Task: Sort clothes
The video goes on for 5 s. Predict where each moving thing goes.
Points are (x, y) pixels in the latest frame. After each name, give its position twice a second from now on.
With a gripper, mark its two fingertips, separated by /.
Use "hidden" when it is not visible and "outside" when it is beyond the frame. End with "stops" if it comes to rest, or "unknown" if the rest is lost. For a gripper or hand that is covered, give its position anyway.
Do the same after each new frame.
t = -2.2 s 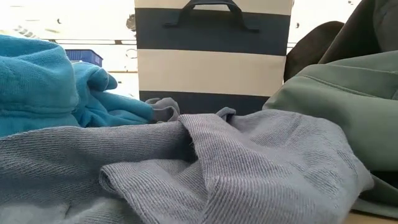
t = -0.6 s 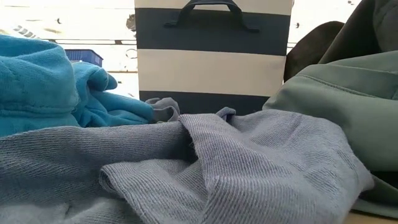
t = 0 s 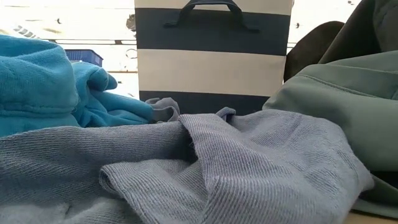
long gray ribbed sock: (190, 171) (190, 171) (186, 171) (175, 166) (189, 146) (184, 113) (180, 86) (176, 80) (167, 65) (148, 30) hidden
left gripper: outside (123, 9)/(124, 2) (120, 29)/(123, 11) (121, 24)/(123, 10) (123, 4)/(124, 0) (123, 4)/(125, 0) (126, 7)/(130, 1) (137, 14)/(147, 6) outside outside outside
right gripper: outside outside (213, 120)/(200, 110) (228, 122)/(217, 113) (208, 56)/(198, 46) outside outside outside outside outside (264, 20)/(261, 14)

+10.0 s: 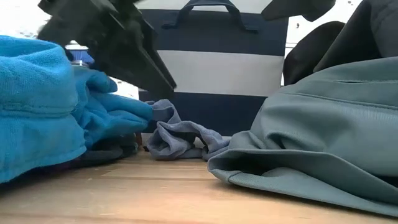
gray sock: (182, 134) (186, 134) (190, 134) (192, 85) (202, 38) hidden hidden hidden hidden hidden hidden
striped fabric bin: (210, 73) (214, 73) (218, 74) stops
turquoise garment: (57, 107) (56, 112) (55, 116) stops
left gripper: (170, 97)/(175, 86) (172, 108)/(177, 99) (173, 119)/(178, 113) (198, 17)/(203, 11) outside outside outside (147, 9)/(150, 4) (148, 20)/(152, 15) outside outside

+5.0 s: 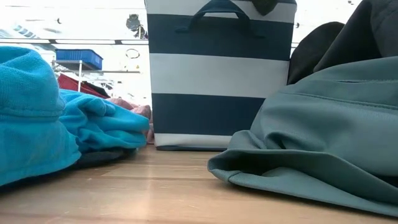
turquoise garment: (55, 118) (55, 118) (55, 118) (53, 116) (51, 86) (49, 38) (41, 60) (32, 101) (26, 125) stops
left gripper: outside (91, 62)/(92, 56) (69, 100)/(82, 96) (48, 105)/(60, 102) outside outside outside outside outside outside (53, 7)/(56, 2)
right gripper: outside (211, 5)/(212, 1) (213, 19)/(206, 8) (215, 25)/(203, 12) (215, 25)/(204, 12) (215, 24)/(204, 11) (215, 24)/(204, 11) (215, 24)/(204, 11) (215, 25)/(204, 12) (215, 27)/(203, 14) (215, 29)/(202, 16)

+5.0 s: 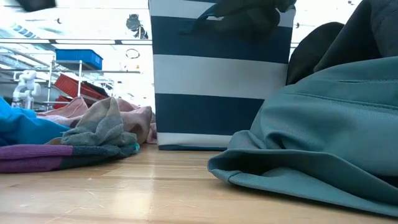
gray sock with blue tip: (99, 128) (99, 128) (99, 129) (101, 130) (102, 129) (101, 129) (135, 59) hidden hidden hidden hidden
charcoal, purple and teal sock: (65, 157) (65, 157) (65, 157) (65, 157) (65, 157) (65, 157) (88, 156) (92, 156) stops
left gripper: (53, 7)/(56, 2) (95, 65)/(99, 61) (104, 99)/(113, 94) (99, 113)/(117, 108) (108, 110)/(120, 105) (114, 111)/(120, 106) outside outside outside outside outside
right gripper: (215, 29)/(202, 16) (213, 33)/(206, 20) (215, 35)/(208, 18) (219, 59)/(208, 43) (213, 57)/(207, 45) (199, 26)/(200, 21) (199, 26)/(200, 21) (197, 6)/(199, 4) (201, 0)/(204, 0) (196, 1)/(198, 0) (190, 3)/(191, 0)

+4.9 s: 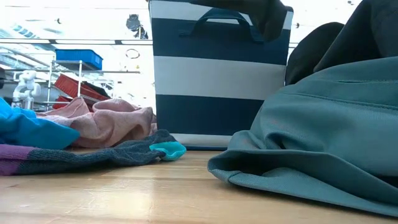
charcoal, purple and teal sock: (92, 156) (92, 156) (92, 156) (92, 156) (92, 156) (94, 153) (103, 132) (103, 14) hidden hidden hidden
left gripper: outside outside outside (99, 47)/(101, 24) (110, 137)/(125, 132) (119, 147)/(132, 142) (118, 113)/(126, 108) outside outside outside (137, 4)/(148, 2)
right gripper: (190, 2)/(192, 0) (193, 9)/(191, 2) (198, 23)/(198, 17) (198, 23)/(198, 17) (194, 31)/(195, 26) (196, 32)/(196, 27) (197, 32)/(197, 27) (198, 33)/(187, 1) (195, 35)/(182, 6) (193, 36)/(180, 9) (194, 37)/(182, 11)

